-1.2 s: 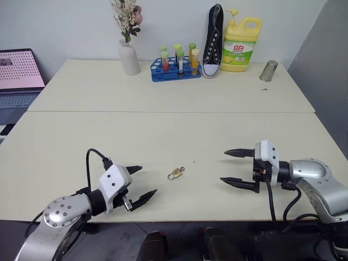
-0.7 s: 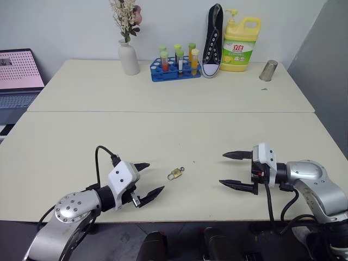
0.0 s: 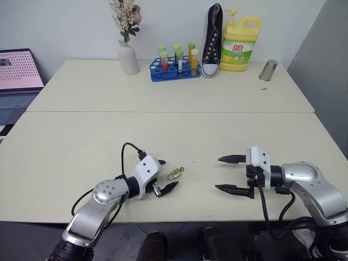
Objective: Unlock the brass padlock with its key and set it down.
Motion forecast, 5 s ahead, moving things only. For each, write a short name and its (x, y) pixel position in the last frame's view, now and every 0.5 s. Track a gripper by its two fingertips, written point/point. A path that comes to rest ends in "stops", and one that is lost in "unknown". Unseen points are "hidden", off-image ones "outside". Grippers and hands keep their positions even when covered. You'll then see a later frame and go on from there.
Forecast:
brass padlock: (175, 174) (175, 173) (181, 169) (192, 164) (196, 159) (197, 158) (197, 158) (196, 158) (196, 159) (196, 160) (198, 160)
small metal key: (182, 170) (182, 169) (189, 167) (201, 163) (206, 160) (206, 159) (206, 159) (206, 159) (205, 159) (206, 160) (207, 161)
left gripper: (166, 162)/(179, 182) (172, 162)/(182, 176) (185, 164)/(188, 172) (199, 159)/(198, 167) (204, 155)/(201, 162) (204, 154)/(202, 161) (204, 154)/(201, 161) (204, 154)/(201, 161) (203, 155)/(200, 162) (204, 156)/(201, 162) (205, 156)/(203, 163)
right gripper: (218, 160)/(214, 185) (217, 161)/(214, 187) (220, 160)/(215, 185) (220, 153)/(213, 175) (212, 149)/(204, 169) (207, 156)/(204, 166) (205, 158)/(204, 162) (203, 158)/(204, 160) (203, 159)/(203, 160) (207, 156)/(206, 161) (208, 153)/(205, 164)

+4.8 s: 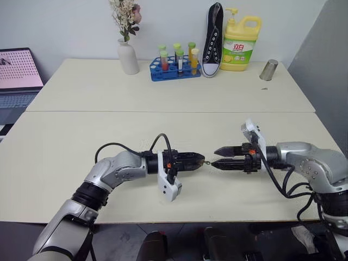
brass padlock: (198, 162) (198, 159) (198, 159) (198, 158) (199, 155) (201, 154) (200, 154) (200, 153) (201, 154) (202, 154) (204, 166)
left gripper: (205, 158)/(203, 164) (206, 154)/(203, 162) (206, 155)/(203, 162) (204, 155)/(201, 164) (196, 145)/(195, 153) (187, 134)/(188, 136) (192, 144)/(192, 146) (196, 154)/(197, 156) (196, 152)/(196, 153) (192, 148)/(193, 150) (180, 158)/(179, 185)
right gripper: (214, 153)/(210, 164) (200, 153)/(198, 165) (198, 157)/(198, 161) (196, 157)/(196, 160) (198, 154)/(198, 158) (203, 152)/(202, 156) (203, 151)/(202, 156) (202, 151)/(202, 156) (203, 152)/(202, 157) (204, 153)/(203, 158) (207, 164)/(206, 169)

